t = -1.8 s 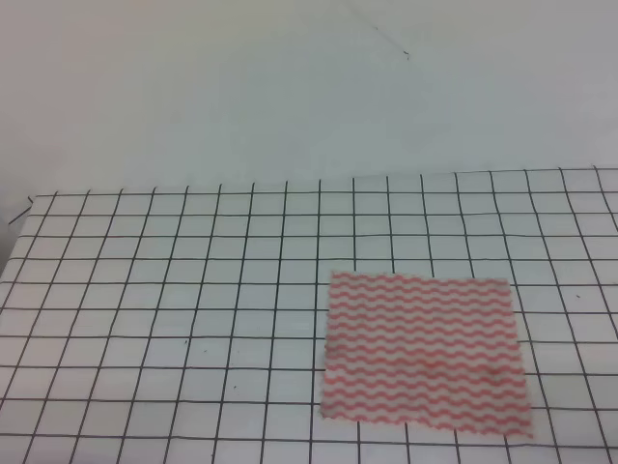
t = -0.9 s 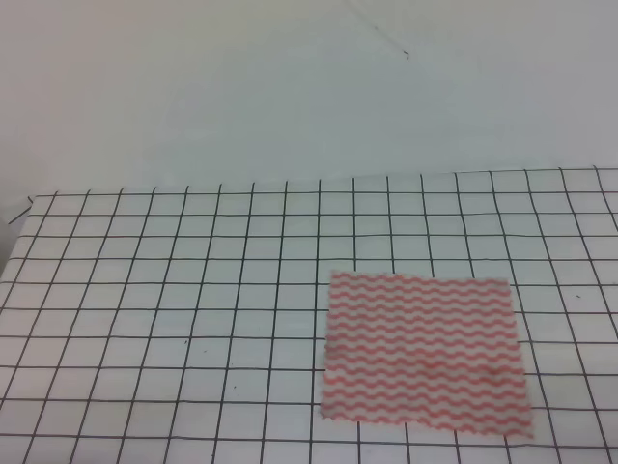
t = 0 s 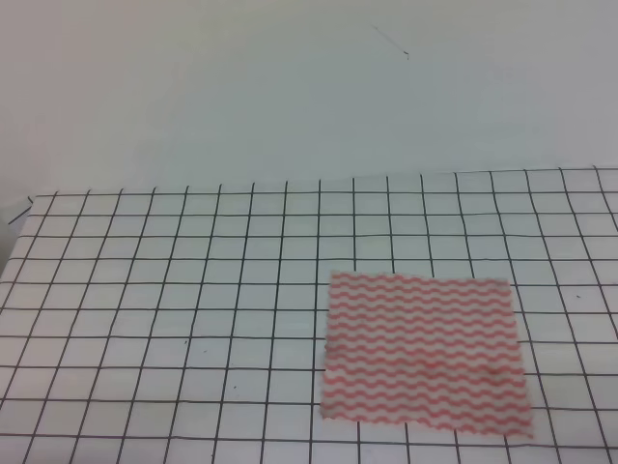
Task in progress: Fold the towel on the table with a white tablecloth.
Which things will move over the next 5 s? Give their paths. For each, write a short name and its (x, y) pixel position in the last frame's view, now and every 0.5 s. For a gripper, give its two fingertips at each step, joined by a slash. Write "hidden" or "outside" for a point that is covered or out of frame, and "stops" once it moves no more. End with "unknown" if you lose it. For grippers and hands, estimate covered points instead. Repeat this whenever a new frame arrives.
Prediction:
left gripper: outside (32, 454)/(16, 442) (48, 438)/(26, 423) (74, 445)/(48, 425) (103, 444)/(80, 421) (137, 432)/(126, 409) (170, 418)/(168, 395) (195, 395)/(195, 372) (209, 384)/(210, 360) stops
right gripper: outside outside outside outside outside outside (573, 417)/(570, 394) (543, 422)/(540, 401) (525, 428)/(522, 408) (517, 423)/(513, 404) (506, 409)/(501, 391)

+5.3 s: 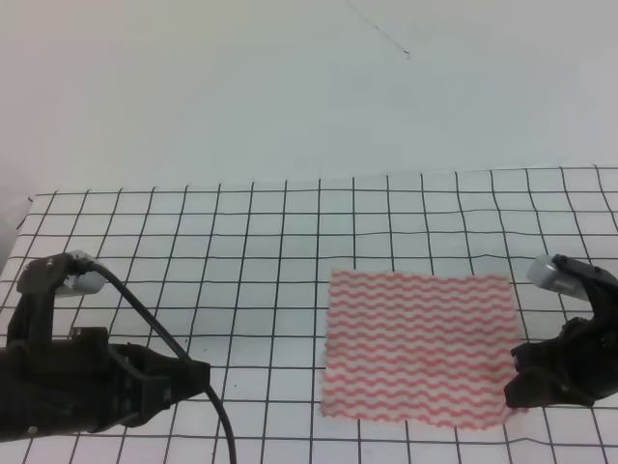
pink wavy-striped towel: (424, 349) (419, 334) (420, 315) (421, 313) stops
left gripper: (209, 388)/(209, 364) (209, 382)/(209, 358) (210, 386)/(210, 362) (209, 388)/(209, 364) (207, 390)/(208, 366) (203, 389)/(204, 365) (183, 374)/(184, 352) (207, 336)/(209, 316) (270, 310)/(276, 293) (342, 287)/(351, 275) (365, 310)/(375, 298)
right gripper: (509, 407)/(504, 389) (491, 349)/(488, 332) (487, 306)/(485, 289) (487, 302)/(486, 285) (488, 297)/(487, 281) (486, 290)/(485, 275) (473, 273)/(465, 259) (424, 278)/(411, 268) (448, 283)/(433, 274) (491, 287)/(477, 276) (490, 285)/(475, 275)

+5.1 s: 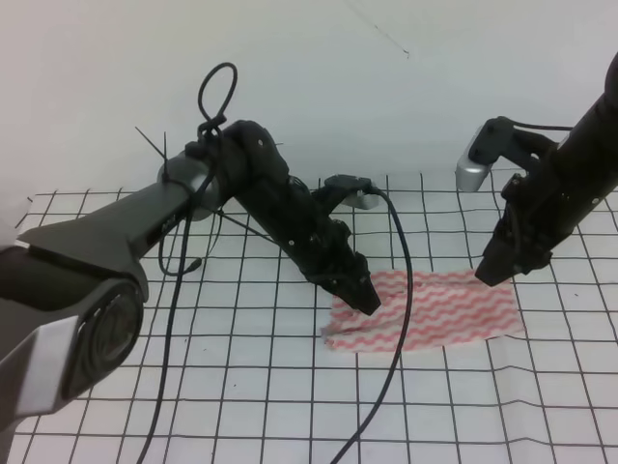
left gripper: (370, 314)/(380, 303) (373, 313)/(383, 302) (374, 311)/(384, 301) (373, 304)/(383, 293) (374, 290)/(383, 279) (380, 298)/(390, 287) (389, 311)/(399, 301) (384, 311)/(395, 300) (383, 297)/(395, 287) (383, 293)/(394, 282) (388, 286)/(399, 276)

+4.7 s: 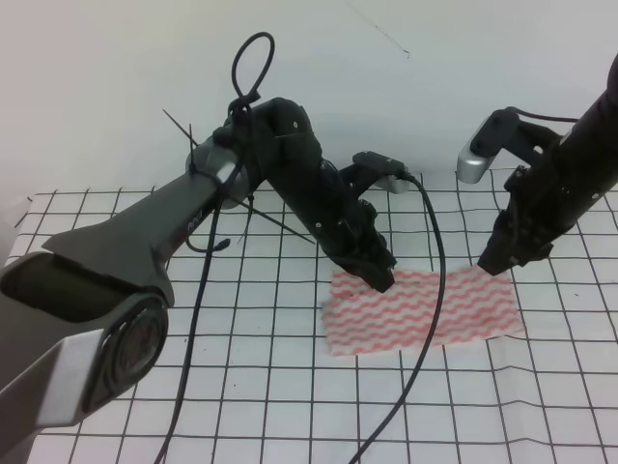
left gripper: (382, 292)/(394, 281) (392, 282)/(403, 272) (388, 278)/(400, 269) (388, 267)/(399, 256) (387, 262)/(398, 252) (380, 276)/(391, 266) (375, 287)/(387, 277) (375, 286)/(388, 276) (376, 280)/(389, 271) (377, 267)/(389, 257) (377, 250)/(389, 240)
right gripper: (492, 276)/(478, 264) (492, 276)/(478, 264) (492, 276)/(478, 264) (492, 276)/(478, 264) (492, 276)/(478, 264) (492, 276)/(477, 264) (491, 275)/(477, 264) (491, 274)/(477, 263) (491, 274)/(477, 262) (495, 270)/(482, 258) (504, 263)/(491, 251)

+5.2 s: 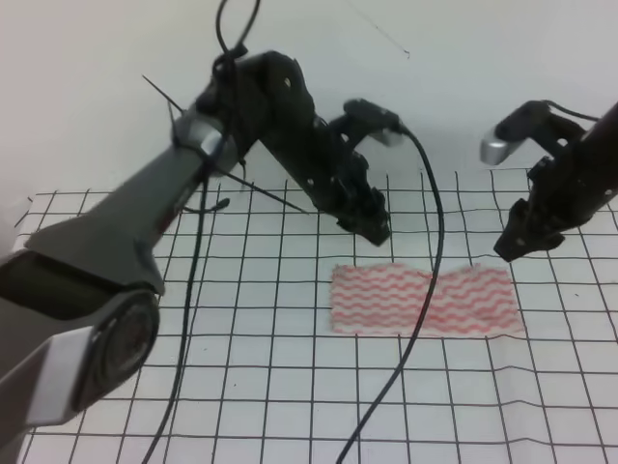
pink wavy-striped towel: (425, 302) (425, 302) (425, 303) (425, 302) (426, 301) (426, 300) (426, 300) (427, 297) (430, 294) (428, 291) (410, 291)
left gripper: (378, 245)/(389, 234) (344, 167)/(354, 153) (319, 180)/(328, 166) (319, 180)/(328, 166) (319, 180)/(328, 166) (317, 175)/(327, 161) (316, 167)/(326, 152) (315, 163)/(325, 148) (315, 162)/(325, 147) (311, 157)/(322, 141) (293, 132)/(305, 117)
right gripper: (507, 261)/(494, 248) (483, 271)/(473, 259) (468, 289)/(458, 277) (477, 284)/(467, 272) (486, 279)/(475, 266) (498, 273)/(489, 260) (513, 266)/(504, 253) (512, 269)/(505, 255) (501, 278)/(495, 263) (483, 284)/(478, 269) (438, 280)/(433, 265)

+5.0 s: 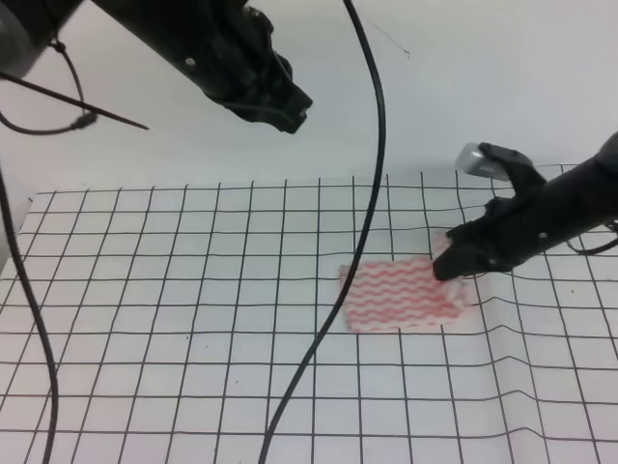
pink wavy-striped towel: (410, 291) (393, 292) (386, 294) (380, 295) (379, 296) (379, 297) (372, 298) stops
left gripper: (293, 132)/(305, 117) (236, 100)/(251, 97) (218, 111)/(232, 108) (204, 120)/(218, 118) (206, 119)/(219, 117) (208, 119)/(220, 117) (207, 119)/(220, 117) (210, 119)/(222, 117) (171, 133)/(183, 120) (132, 147)/(143, 123) (100, 159)/(112, 126)
right gripper: (438, 280)/(433, 265) (397, 286)/(391, 270) (374, 294)/(368, 278) (355, 301)/(349, 286) (353, 305)/(346, 290) (351, 309)/(344, 294) (342, 327)/(334, 312) (339, 303)/(332, 288) outside outside outside

